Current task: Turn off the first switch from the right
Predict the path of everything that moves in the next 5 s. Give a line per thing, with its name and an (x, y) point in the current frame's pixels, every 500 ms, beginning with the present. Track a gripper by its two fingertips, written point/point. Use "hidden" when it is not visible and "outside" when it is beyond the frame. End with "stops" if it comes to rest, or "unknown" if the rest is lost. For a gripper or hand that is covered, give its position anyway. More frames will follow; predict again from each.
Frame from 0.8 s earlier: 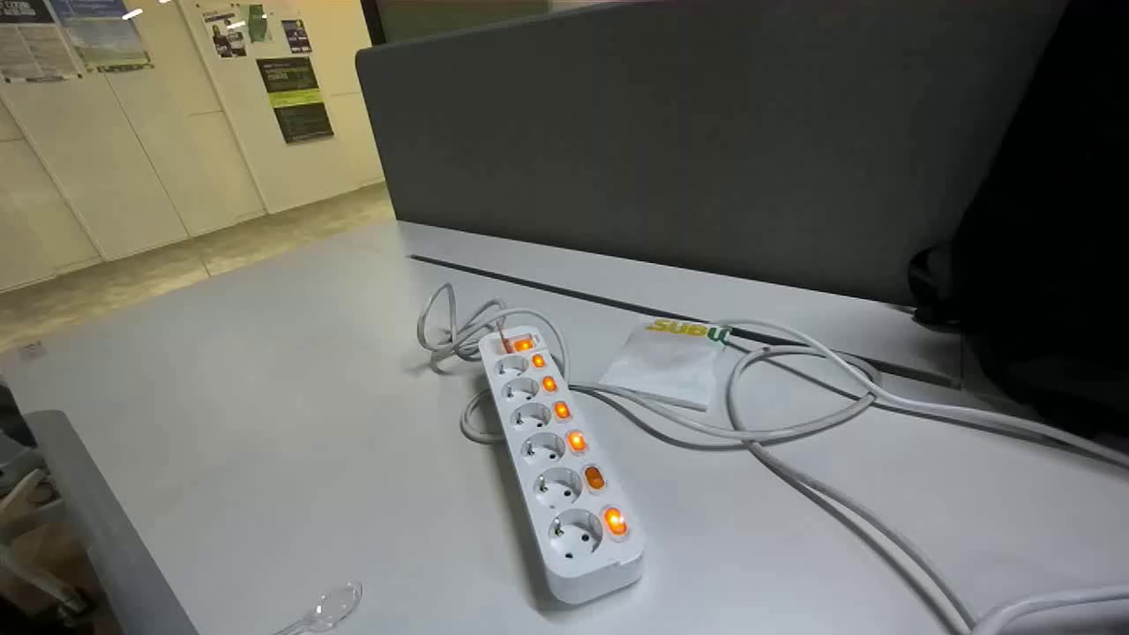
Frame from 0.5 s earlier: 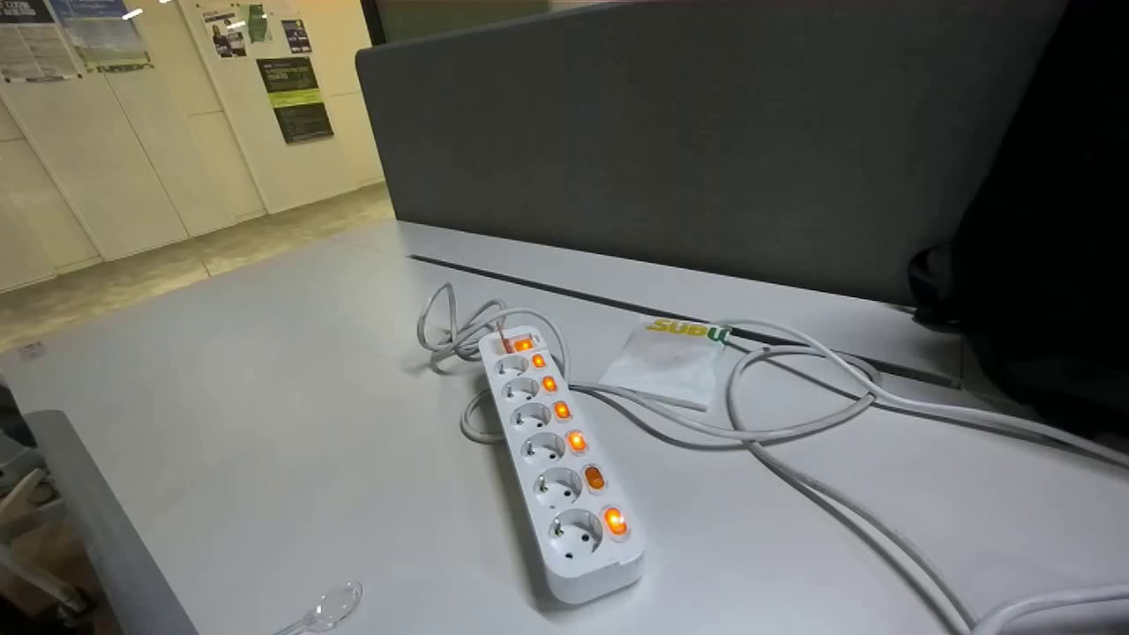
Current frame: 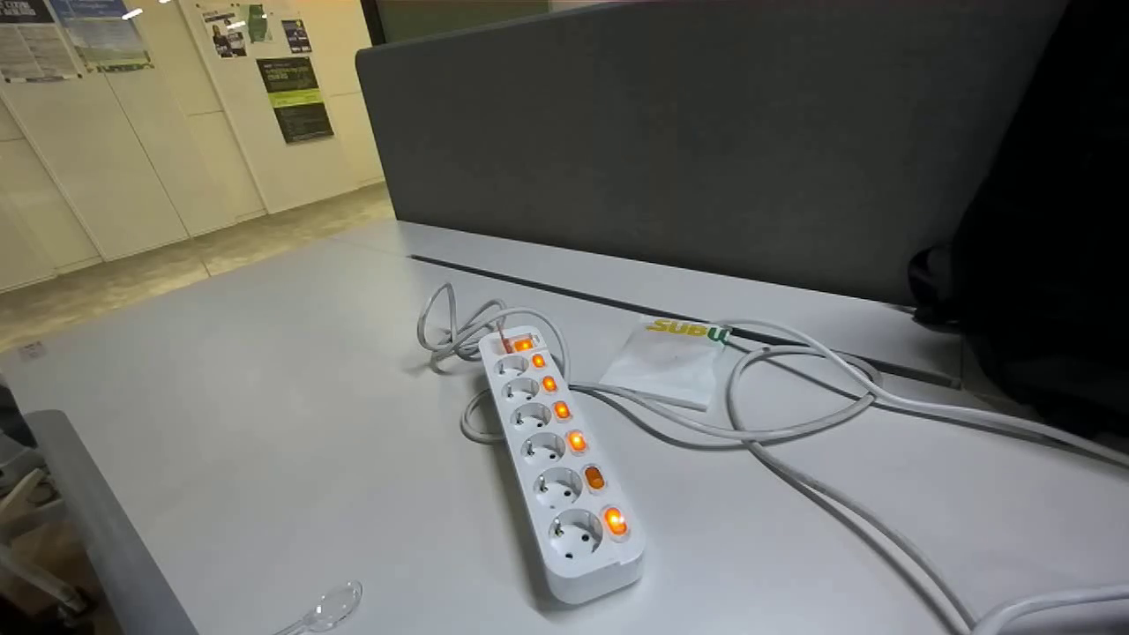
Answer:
gripper: outside outside outside outside outside (448, 28)/(448, 27) (581, 199)/(580, 198) (570, 310)/(569, 310) (571, 332)/(571, 331) (551, 377)/(551, 376) (590, 394)/(590, 394)

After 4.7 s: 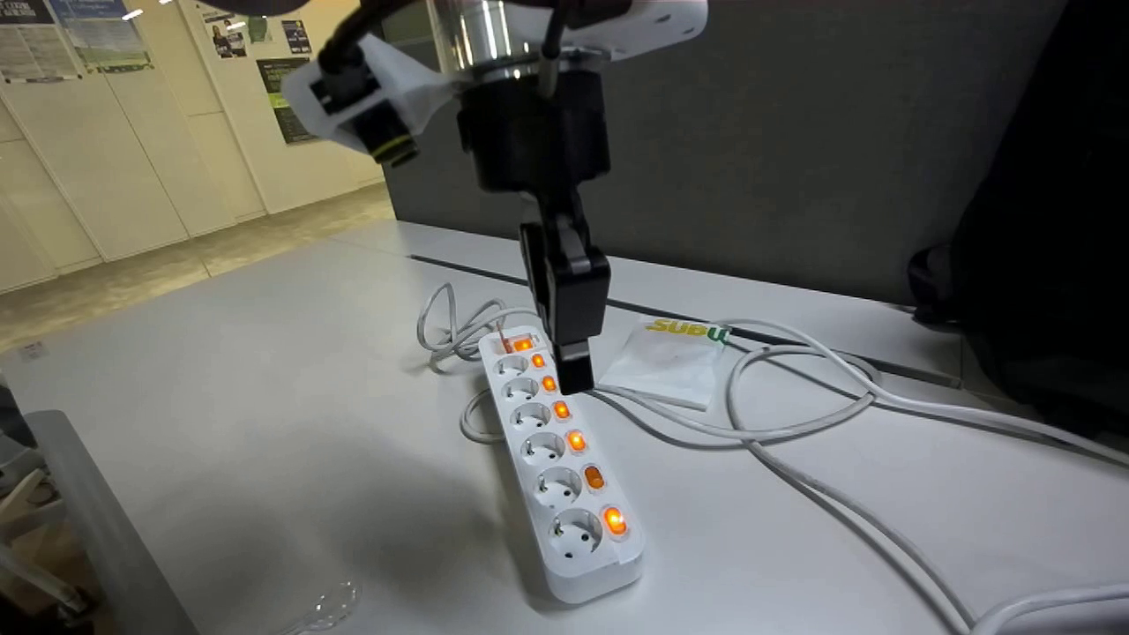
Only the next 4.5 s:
gripper: (579, 388)/(579, 388) (589, 395)/(589, 395) (628, 428)/(628, 428) (633, 495)/(633, 494) (627, 508)/(626, 508) (621, 508)/(621, 507) (623, 503)/(623, 502) (620, 511)/(619, 511) stops

